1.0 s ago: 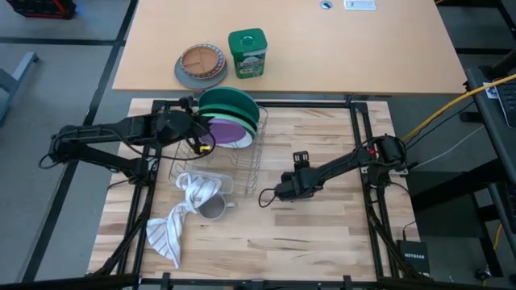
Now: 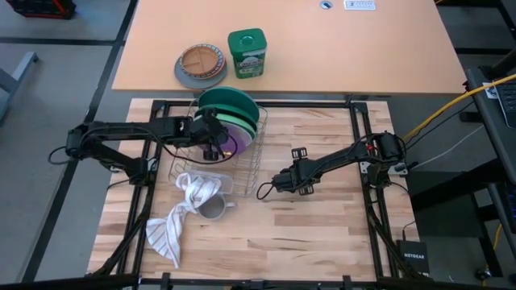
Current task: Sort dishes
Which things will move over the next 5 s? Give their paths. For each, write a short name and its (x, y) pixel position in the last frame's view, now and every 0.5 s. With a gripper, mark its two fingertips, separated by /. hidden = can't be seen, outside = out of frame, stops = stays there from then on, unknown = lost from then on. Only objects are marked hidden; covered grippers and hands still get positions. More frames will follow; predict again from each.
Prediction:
robot's left gripper: (225, 129)/(225, 131) (226, 128)/(227, 136) (217, 121)/(219, 130) (186, 136)/(188, 145) (186, 139)/(187, 147) (194, 147)/(195, 155) stops
robot's right gripper: (301, 169)/(300, 164) (301, 171)/(300, 165) (302, 161)/(302, 155) (319, 134)/(322, 127) (325, 148)/(325, 142) (317, 161)/(317, 155) stops

